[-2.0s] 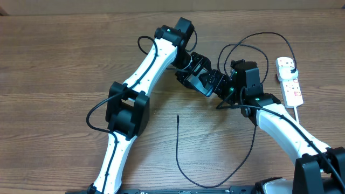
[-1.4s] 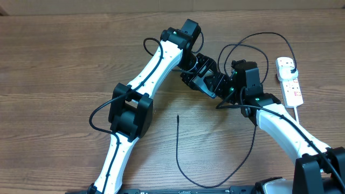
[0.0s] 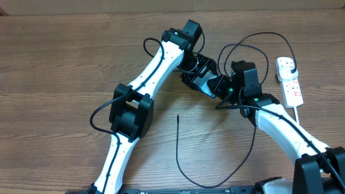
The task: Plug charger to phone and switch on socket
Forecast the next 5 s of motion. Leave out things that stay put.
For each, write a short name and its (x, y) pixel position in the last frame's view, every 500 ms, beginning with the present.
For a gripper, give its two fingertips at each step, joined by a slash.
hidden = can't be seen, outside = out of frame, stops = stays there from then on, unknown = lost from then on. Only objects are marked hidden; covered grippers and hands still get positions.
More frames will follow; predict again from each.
Galaxy smartphone: (203, 83) (204, 83) (205, 83) (205, 76) (205, 68) (202, 57) (196, 46) (195, 44) stops
robot's left gripper: (204, 90)/(216, 75) (205, 90)/(217, 75) (205, 90)/(217, 75) (200, 94)/(217, 74) (170, 73)/(185, 51) (167, 54)/(185, 31) (179, 49)/(196, 25) (182, 51)/(198, 26) (179, 50)/(196, 25) (183, 46)/(194, 30) (186, 45)/(194, 33)
robot's right gripper: (209, 83)/(212, 85) (211, 85)/(211, 85) (211, 85)/(211, 85) (211, 86)/(211, 86) (217, 82)/(217, 82) (206, 56)/(206, 56) (202, 51)/(202, 51) (200, 49)/(200, 49) stops

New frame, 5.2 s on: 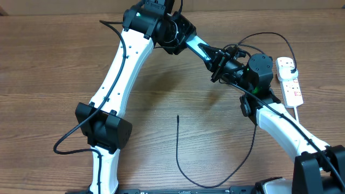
Galaxy smartphone: (194, 43) (194, 43) (195, 42) (196, 40) (198, 37) (200, 34) stops
robot's left gripper: (186, 45)/(194, 33) (189, 40)/(193, 35) (190, 39)/(193, 34) (192, 37)/(195, 32) (194, 31)/(198, 26) (197, 27)/(200, 22) (198, 26)/(202, 21) (195, 28)/(210, 9) (186, 23)/(199, 4) (189, 20)/(198, 8) (193, 19)/(199, 11)
robot's right gripper: (198, 47)/(198, 48) (198, 48)/(198, 48) (199, 47)/(199, 47) (200, 46)/(200, 46) (202, 42)/(202, 42) (204, 39)/(204, 40) (204, 39)/(204, 39) (203, 41)/(203, 41) (204, 38)/(204, 38) stops

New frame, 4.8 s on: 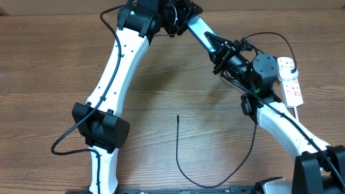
Galaxy smartphone: (202, 32) (202, 32) (203, 31) (192, 31) (177, 29) (164, 36) (163, 46) (161, 53) (162, 55) (165, 52) (161, 45)
robot's left gripper: (192, 20)/(200, 10) (194, 17)/(197, 12) (196, 14)/(197, 13) (196, 15)/(196, 15) (179, 8)/(179, 8) (174, 13)/(174, 13) (174, 26)/(175, 26) (174, 35)/(174, 35) (176, 39)/(176, 39) (178, 30)/(178, 30) (171, 24)/(171, 24)
robot's right gripper: (205, 36)/(205, 36) (204, 37)/(204, 37) (206, 36)/(206, 36) (211, 26)/(198, 47) (215, 29)/(204, 52) (207, 48)/(209, 65) (203, 64)/(211, 77) (201, 72)/(213, 80) (200, 76)/(213, 80) (200, 77)/(213, 82) (184, 93)/(203, 97)

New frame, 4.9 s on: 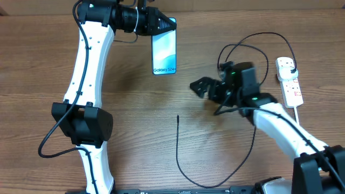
Galaxy smartphone: (164, 46) (150, 41) (145, 38) (146, 36) (145, 35) (143, 34) (140, 34) (140, 33) (140, 31) (139, 29) (138, 26)
robot's left gripper: (173, 25)/(173, 25) (157, 20)/(157, 20) (150, 17)/(150, 17) (150, 15)/(150, 15) (145, 14)/(145, 14) (142, 13)/(142, 12) (142, 13)/(142, 12) (142, 13)/(142, 13) (142, 11)/(142, 11) (141, 5)/(141, 5) (142, 0)/(142, 0)
robot's right gripper: (190, 87)/(207, 93) (176, 111)/(199, 111) (176, 116)/(199, 113) (174, 117)/(197, 114) (172, 121)/(195, 120) (173, 122)/(194, 122) (175, 123)/(190, 122) (180, 123)/(186, 123) (182, 123)/(182, 123) (185, 110)/(185, 110) (172, 80)/(172, 80)

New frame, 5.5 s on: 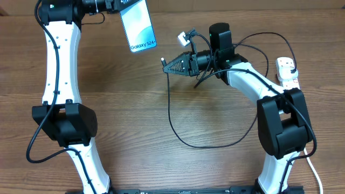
Galaxy smartphone: (137, 24) (140, 22) (143, 21) (144, 20) (148, 21) (147, 21) stops
black charger cable plug: (164, 63) (160, 59) (156, 55) (154, 51) stops
robot's right gripper: (164, 69)/(164, 69) (157, 71)/(157, 71) (155, 62)/(155, 62) (155, 58)/(155, 58) stops

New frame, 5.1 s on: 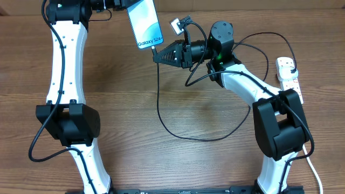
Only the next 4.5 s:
Galaxy smartphone: (144, 20) (146, 21) (148, 21) (148, 21) (149, 22) (149, 23) (151, 25) (151, 28) (149, 32) (148, 34)
black charger cable plug: (154, 51) (154, 51) (155, 52) (155, 51) (156, 51) (156, 52) (157, 55) (157, 58) (156, 62) (155, 66)
robot's left gripper: outside outside outside outside outside outside outside outside outside (159, 16)/(159, 16)
robot's right gripper: (155, 57)/(155, 57) (155, 58)/(155, 58) (155, 58)/(155, 58) (156, 57)/(156, 57) (156, 57)/(156, 57) (156, 57)/(156, 57) (157, 56)/(156, 52) (160, 54)/(160, 51) (180, 57)/(193, 68) (204, 61)/(221, 73)

